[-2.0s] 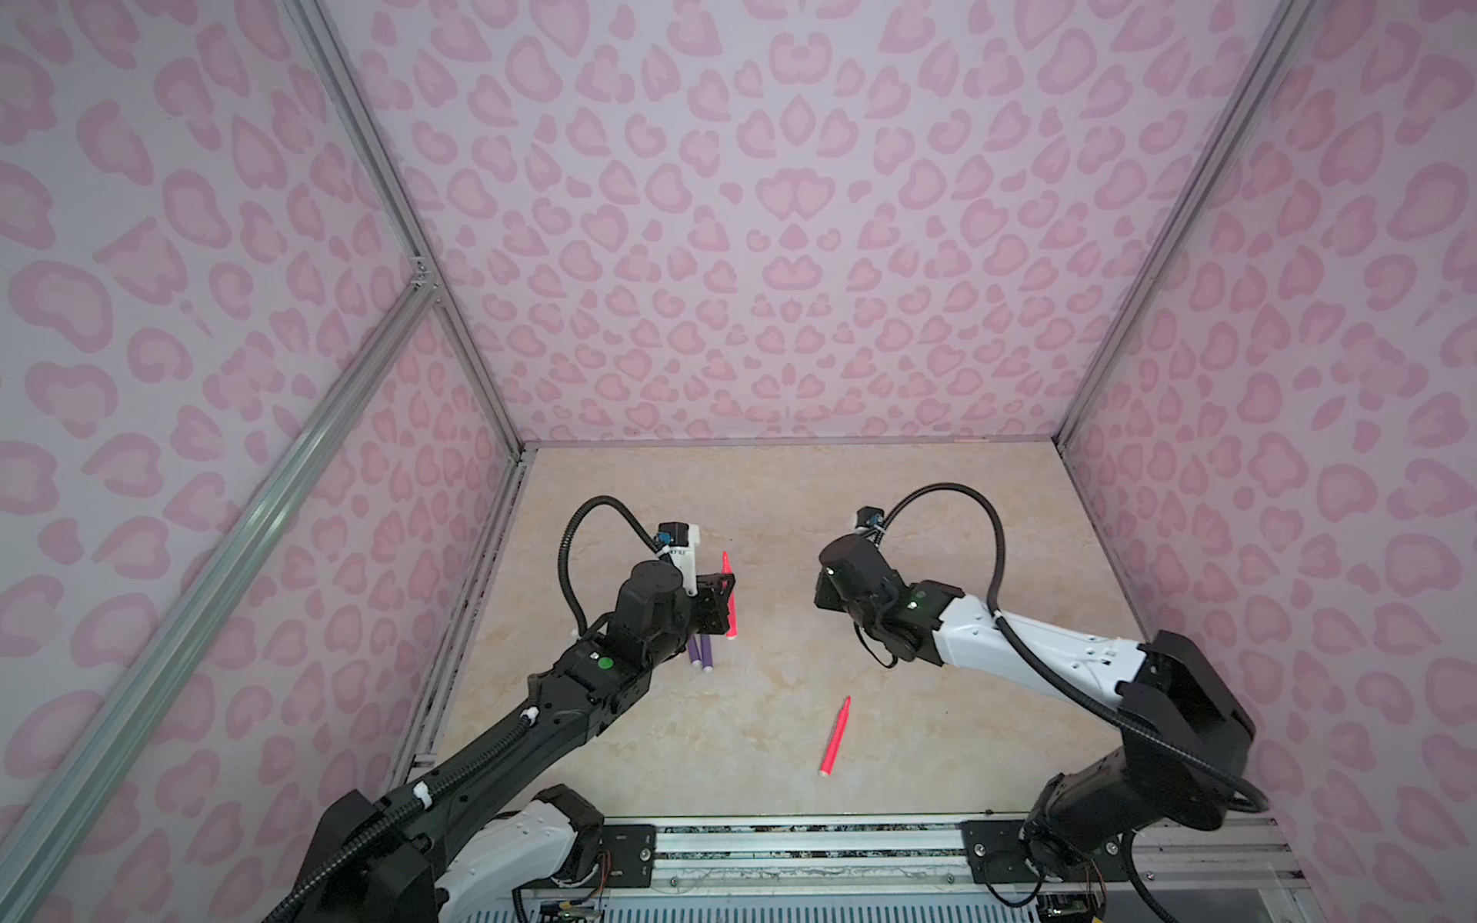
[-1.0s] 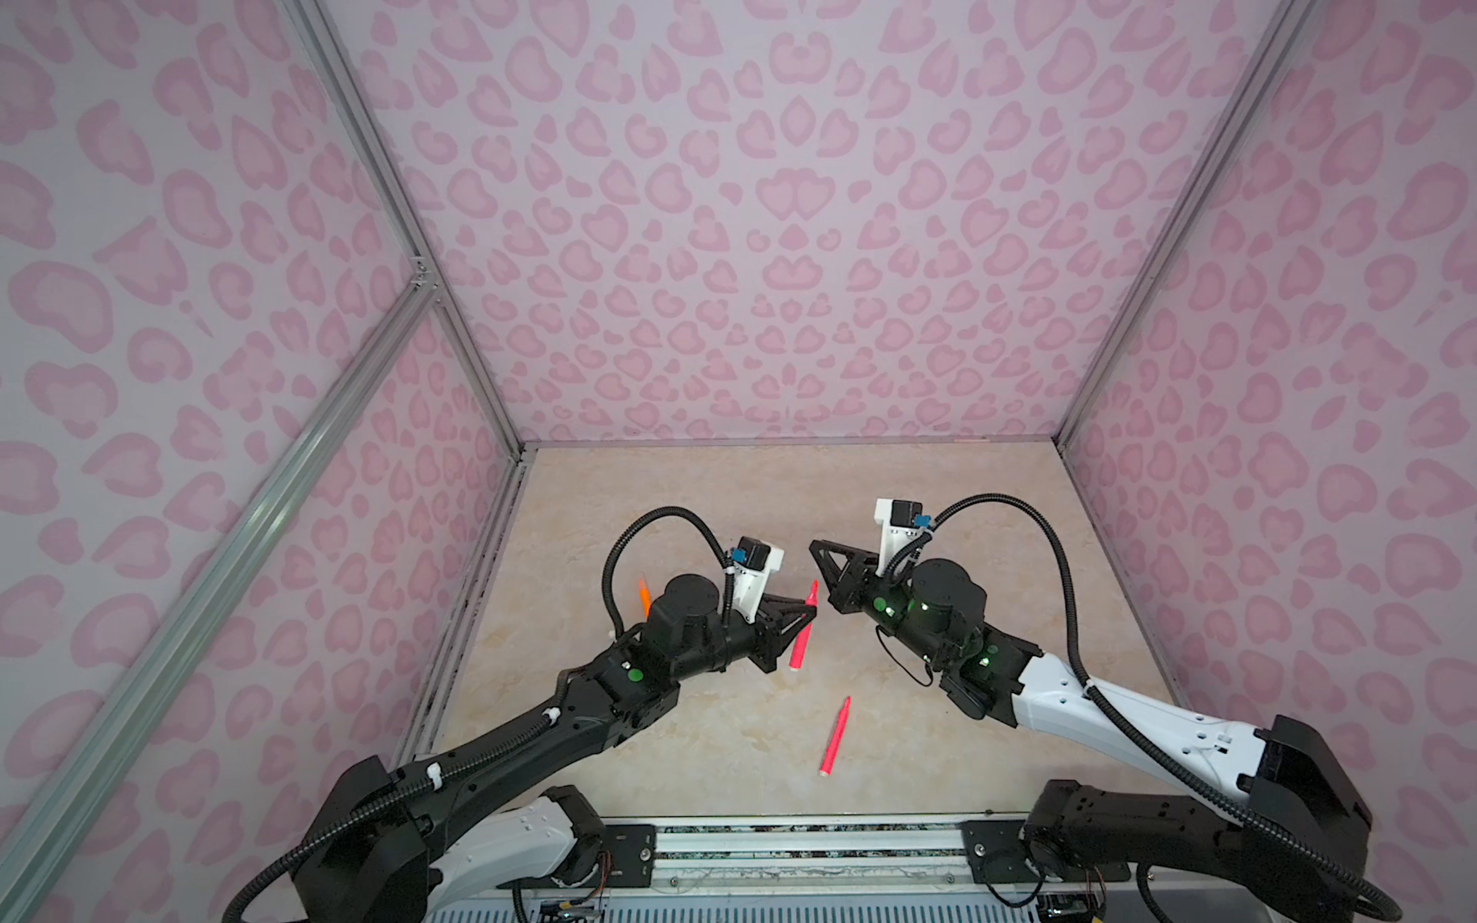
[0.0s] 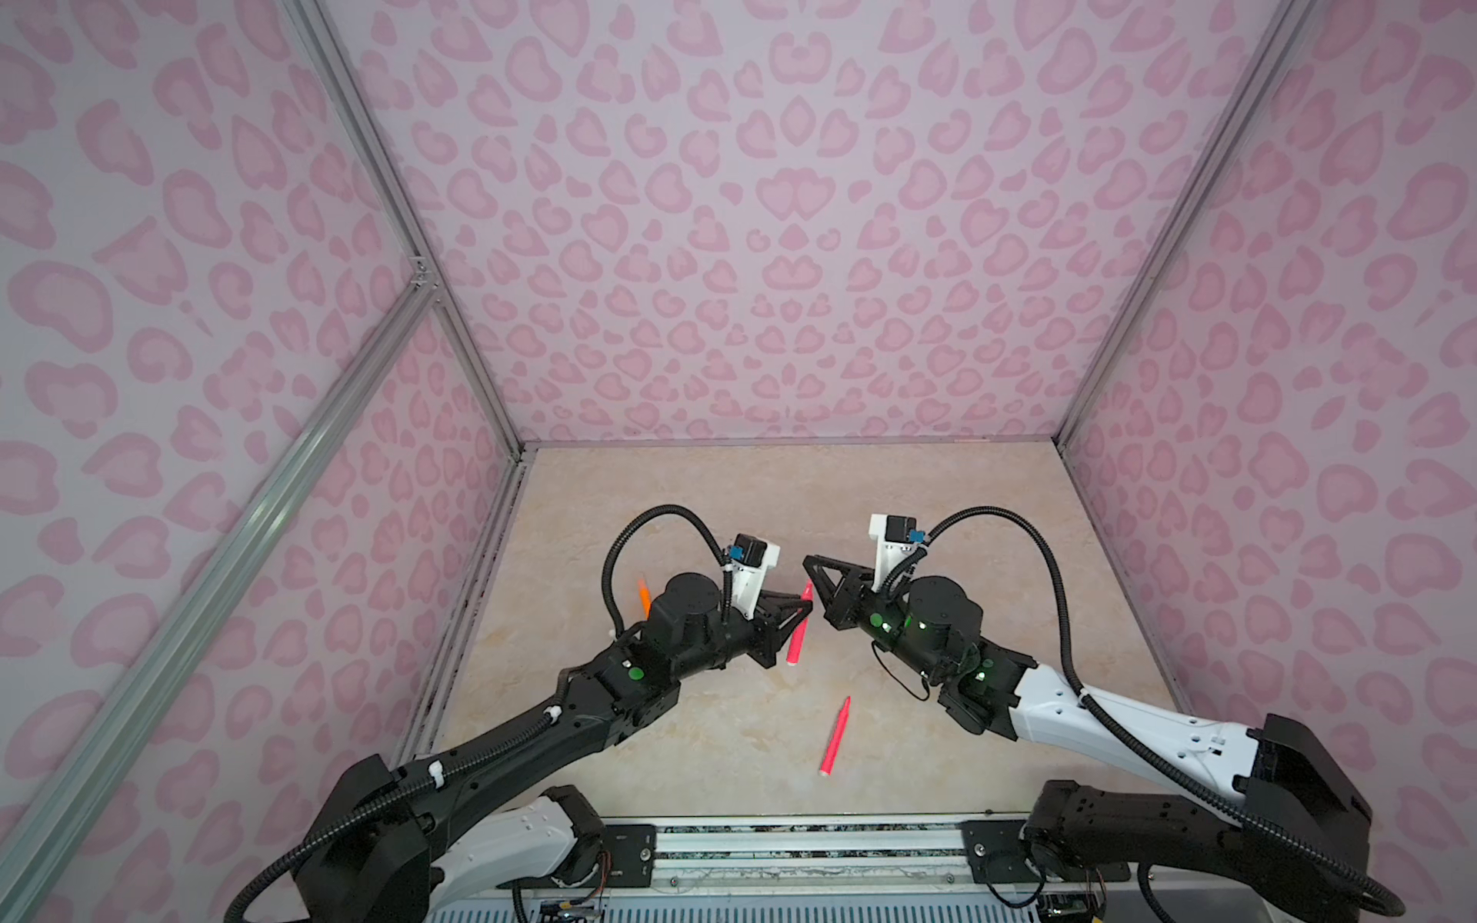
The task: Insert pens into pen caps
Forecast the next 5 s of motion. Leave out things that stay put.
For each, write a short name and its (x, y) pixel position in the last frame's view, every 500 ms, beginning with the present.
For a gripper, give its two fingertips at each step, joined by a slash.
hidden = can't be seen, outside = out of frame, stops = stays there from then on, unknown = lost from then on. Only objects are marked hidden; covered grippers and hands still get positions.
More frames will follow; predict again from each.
pink highlighter pen: (798, 623) (791, 629) (784, 635) (780, 644) (780, 660) (787, 659) (783, 645) (760, 600) (735, 611) (730, 635) (725, 638)
translucent pen cap: (805, 561) (796, 570) (794, 578) (788, 590) (789, 605) (795, 609) (781, 599) (757, 556) hidden hidden hidden
robot's left gripper: (805, 602)/(811, 606) (794, 602)/(799, 605) (789, 606)/(793, 609) (785, 614)/(789, 617) (784, 628)/(788, 631) (792, 630)/(794, 634) (777, 612)/(781, 615) (757, 577)/(763, 578) (728, 593)/(735, 592) (725, 617)/(732, 616) (719, 623)/(729, 622)
robot's right gripper: (806, 560)/(811, 560) (795, 568)/(799, 568) (792, 578)/(795, 577) (785, 590)/(789, 590) (787, 607)/(791, 606) (795, 609)/(797, 607) (782, 612)/(784, 611) (776, 614)/(793, 606) (859, 589)/(895, 597) stops

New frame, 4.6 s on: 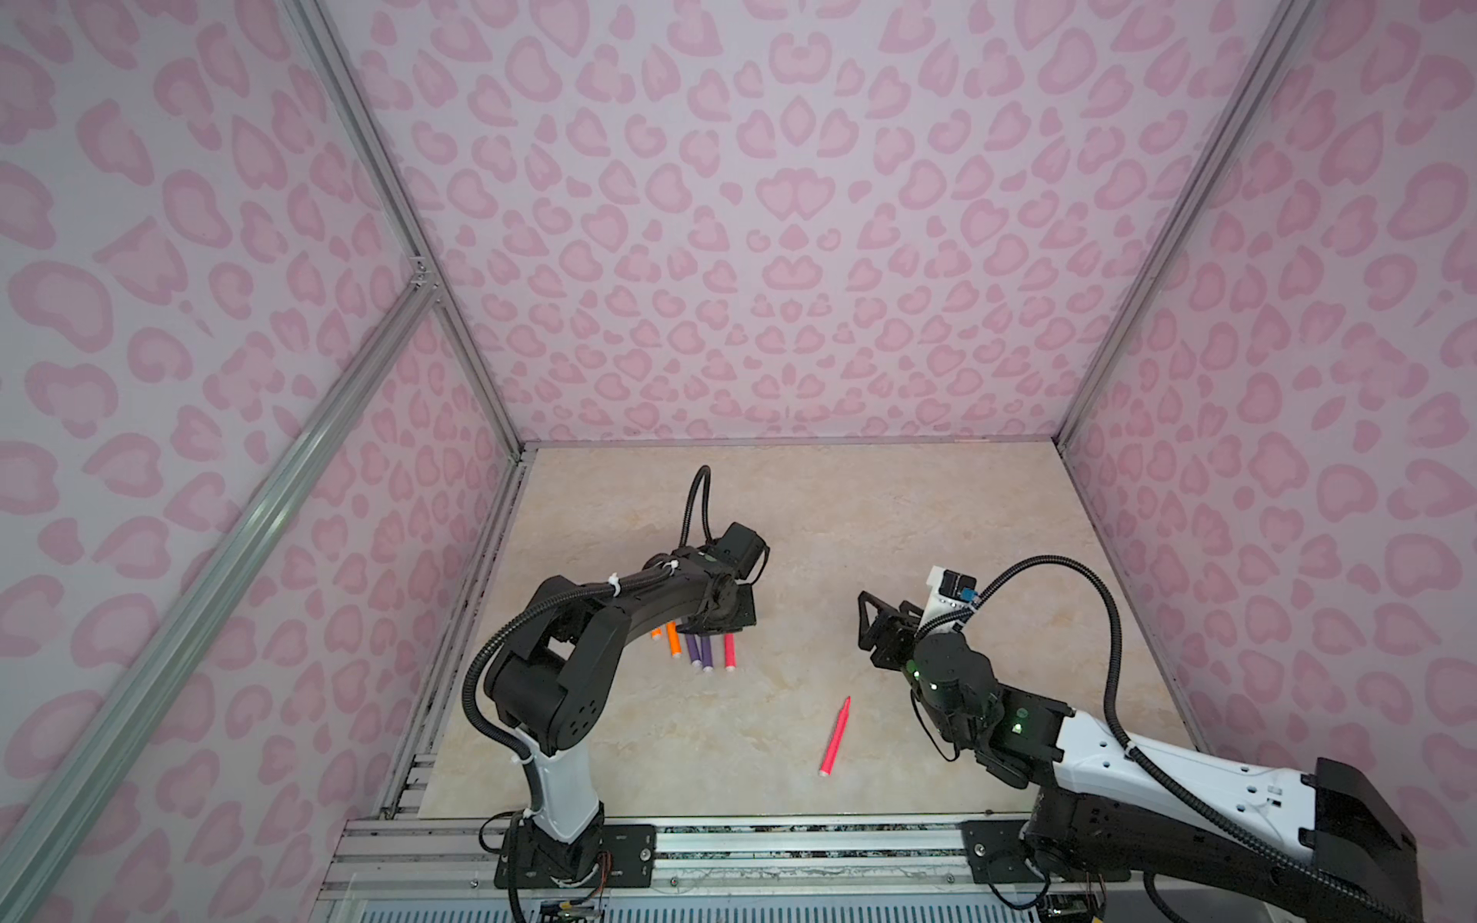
robot's left gripper: (725, 622)/(732, 621) (715, 623)/(730, 622) (716, 615)/(739, 613) (750, 611)/(778, 616) (820, 696)/(848, 713) (827, 720)/(853, 737) stops
robot's right gripper: (862, 595)/(899, 604) (863, 595)/(901, 604) (866, 595)/(903, 604) (898, 586)/(935, 600) (942, 592)/(978, 611) stops

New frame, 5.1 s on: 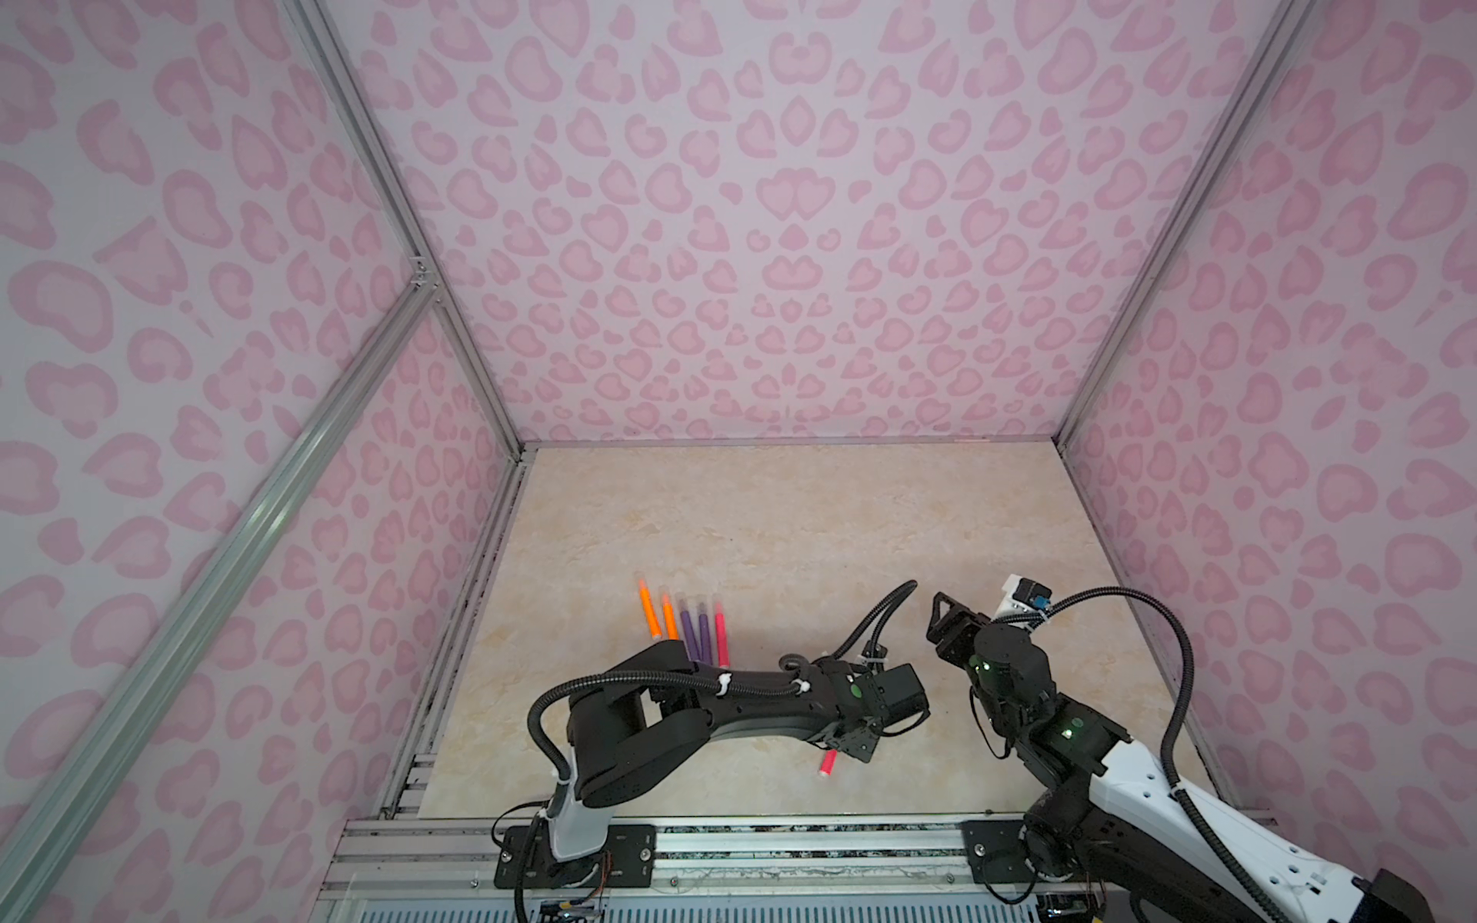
pink highlighter pen: (835, 736) (835, 736) (835, 735) (799, 674) (756, 619) (739, 616) stops
robot's left gripper: (836, 723)/(851, 732) (834, 724)/(851, 734) (835, 726)/(844, 731) (806, 684)/(815, 688) (733, 599)/(743, 599) stops
robot's right gripper: (938, 596)/(975, 615) (937, 596)/(974, 616) (936, 596)/(973, 616) (934, 593)/(972, 612) (921, 497)/(963, 520) (881, 450)/(916, 462) (872, 474)/(905, 480) (869, 489)/(903, 495) (869, 500)/(902, 505) (862, 493)/(895, 497) (851, 513)/(883, 516)

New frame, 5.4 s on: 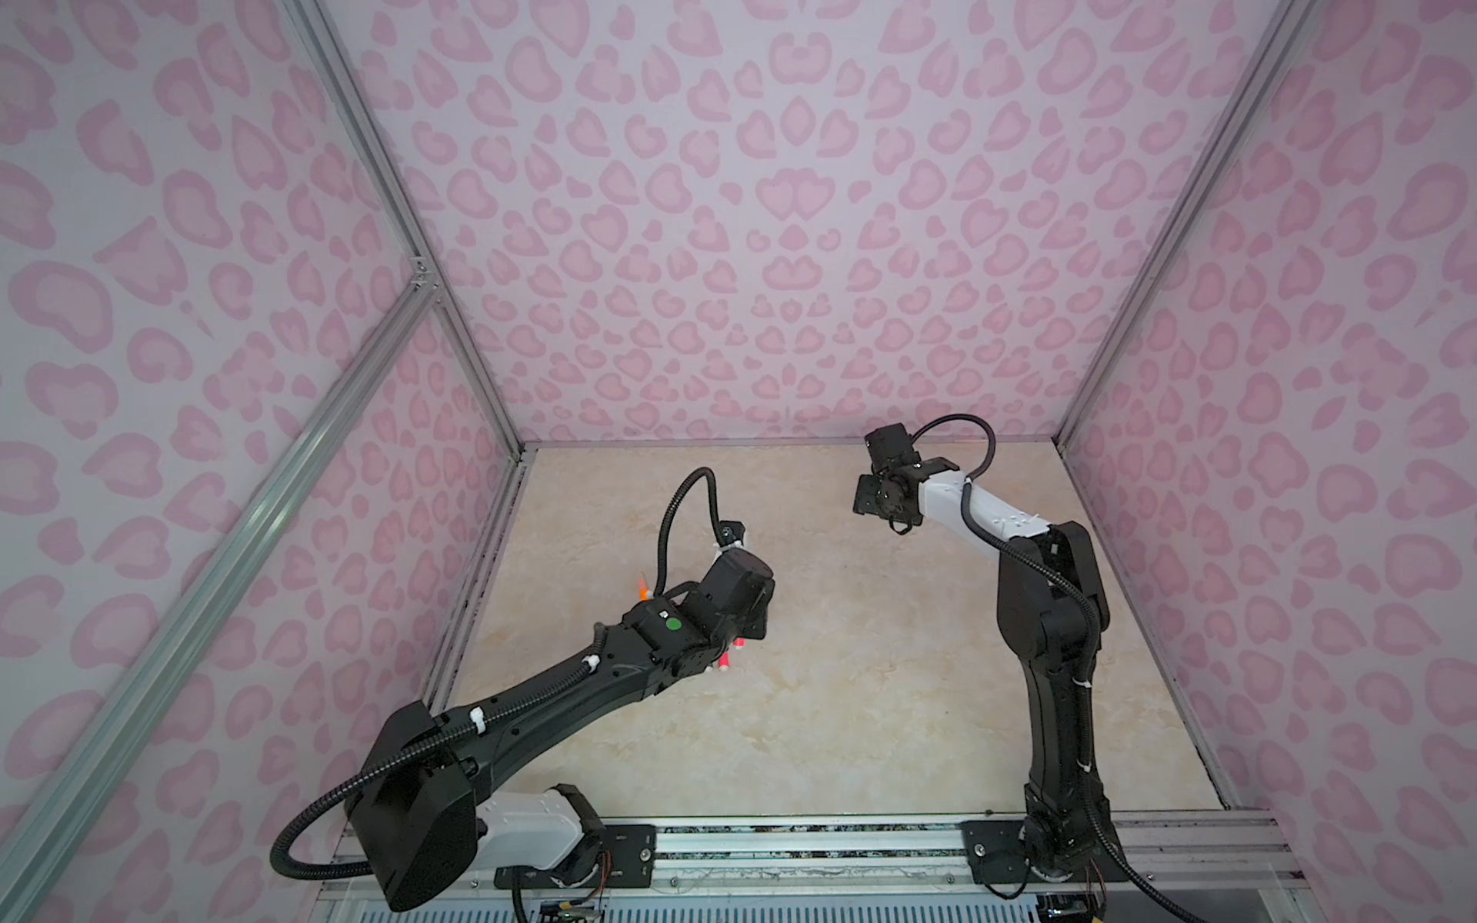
pink highlighter pen: (745, 611) (745, 611) (745, 611) (745, 611) (745, 611) (745, 611) (745, 611) (748, 612) (769, 620) (795, 633) (795, 633)
robot's left gripper: (741, 591)/(750, 592) (741, 591)/(750, 592) (741, 591)/(750, 592) (741, 591)/(751, 592) (741, 590)/(751, 591) (741, 590)/(751, 591) (741, 590)/(751, 591) (741, 589)/(751, 590) (769, 603)/(778, 605) (797, 617)/(805, 621) (800, 618)/(808, 621)
robot's right gripper: (865, 501)/(902, 508) (873, 492)/(906, 505) (870, 496)/(902, 508) (871, 496)/(897, 505) (882, 504)/(902, 509) (884, 503)/(897, 506) (883, 504)/(897, 508) (888, 505)/(893, 506) (897, 487)/(902, 489) (853, 524)/(858, 526) (831, 539)/(836, 540)

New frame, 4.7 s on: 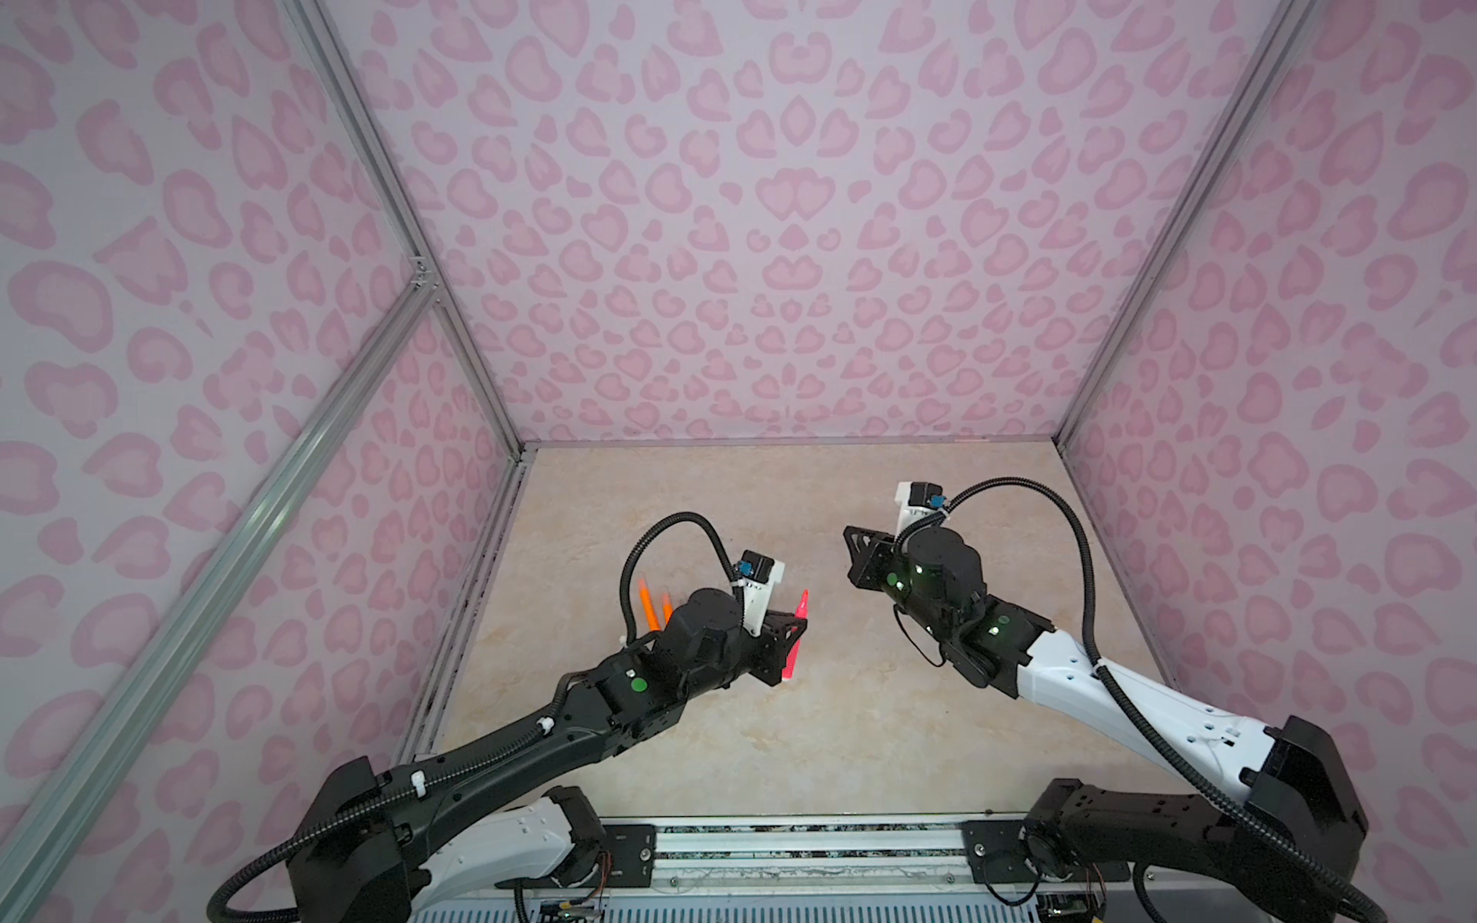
pink highlighter pen: (796, 637) (794, 630) (794, 633) (793, 635) (792, 635) (780, 635) (780, 651) (778, 665) (768, 671) (753, 646) (744, 632)
translucent pen cap: (845, 533) (812, 549) (799, 558) (793, 564) (796, 565) (785, 579) (787, 597) (787, 613) (771, 621) hidden hidden
robot's left gripper: (798, 620)/(806, 624) (796, 614)/(803, 617) (795, 615)/(803, 618) (795, 615)/(803, 618) (794, 614)/(802, 618) (782, 612)/(790, 614) (783, 627)/(788, 629) (781, 636)/(786, 639) (766, 640)/(772, 642) (749, 596)/(756, 596) (744, 615)/(752, 614)
robot's right gripper: (846, 531)/(851, 532) (813, 548)/(818, 548) (794, 561)/(799, 562) (801, 556)/(805, 556) (797, 564)/(801, 564) (785, 578)/(790, 578) (786, 598)/(789, 598) (786, 612)/(789, 610) (768, 619)/(772, 619) (782, 604)/(817, 602) (857, 598)/(900, 606)

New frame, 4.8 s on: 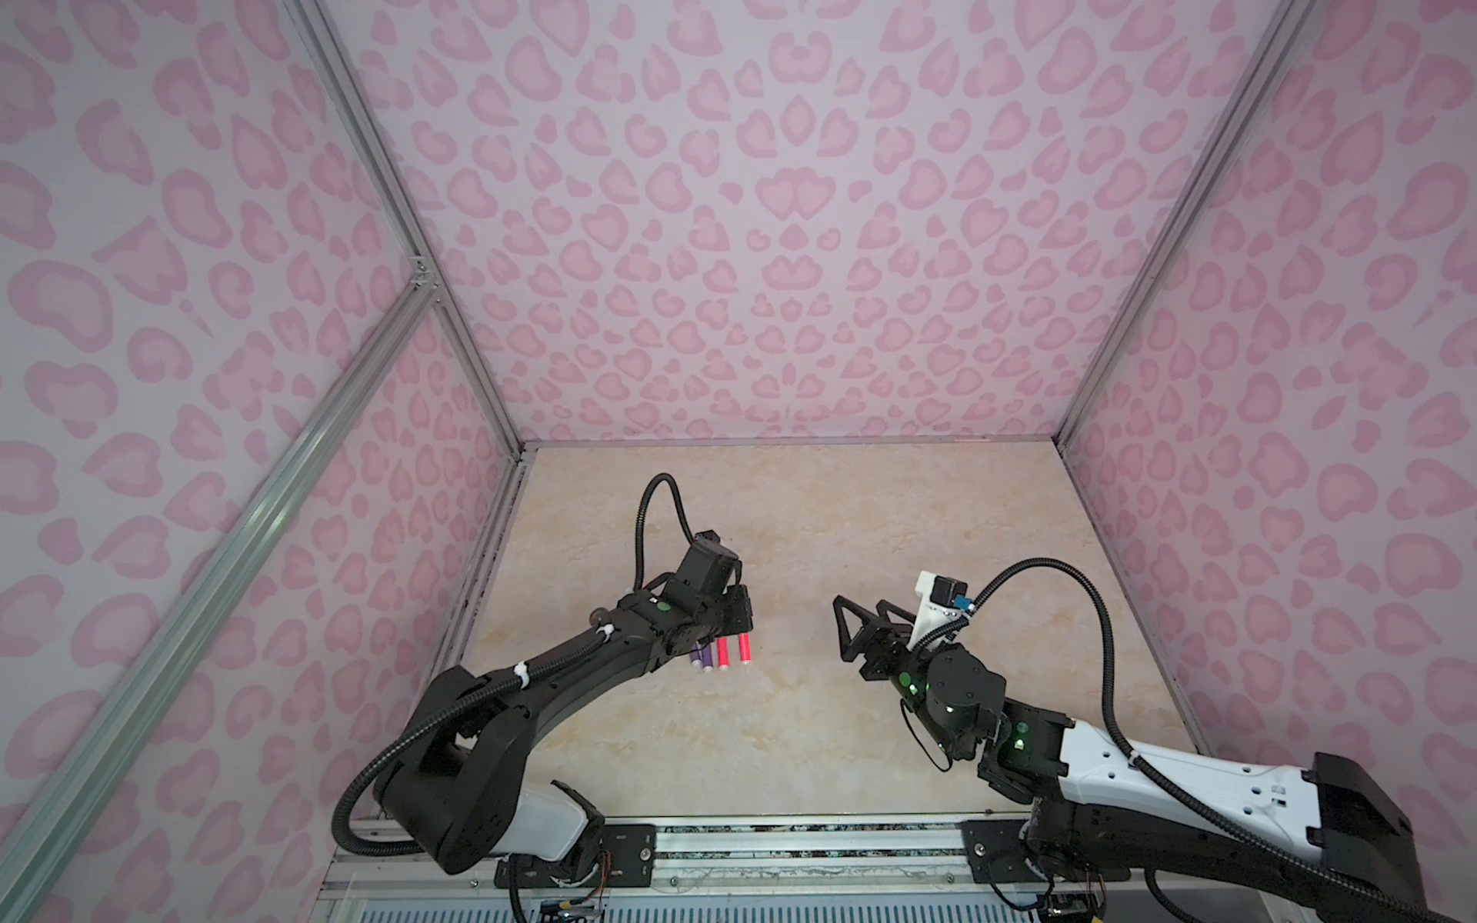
robot's left gripper: (739, 609)/(747, 608) (745, 630)/(753, 630) (727, 627)/(778, 627) (606, 594)/(668, 578) (494, 646)/(549, 610) (530, 600)/(587, 577) (544, 576)/(601, 560) stops
robot's right gripper: (837, 600)/(877, 604) (870, 592)/(917, 601) (895, 577)/(952, 584) (1019, 539)/(1081, 565) (988, 573)/(1051, 580) (974, 559)/(1033, 563) stops

